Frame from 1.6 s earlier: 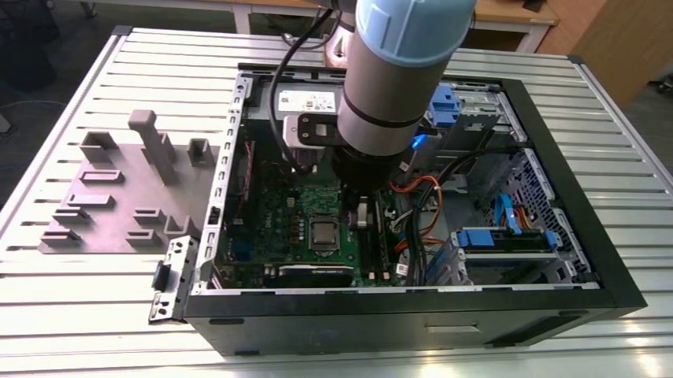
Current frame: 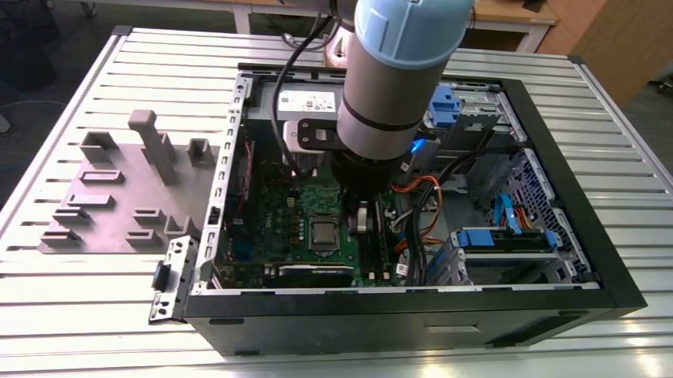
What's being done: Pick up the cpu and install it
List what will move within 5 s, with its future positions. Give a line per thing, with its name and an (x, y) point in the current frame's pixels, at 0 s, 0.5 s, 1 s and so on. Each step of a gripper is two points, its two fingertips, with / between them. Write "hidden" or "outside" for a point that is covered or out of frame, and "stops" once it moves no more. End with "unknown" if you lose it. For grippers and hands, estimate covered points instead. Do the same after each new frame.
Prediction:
gripper: (350, 227)/(350, 228) (350, 229)/(350, 229) (349, 230)/(349, 231) (349, 232)/(349, 232) (349, 233)/(349, 234) (349, 234)/(349, 235) (349, 236)/(349, 236) (349, 238)/(349, 239) stops

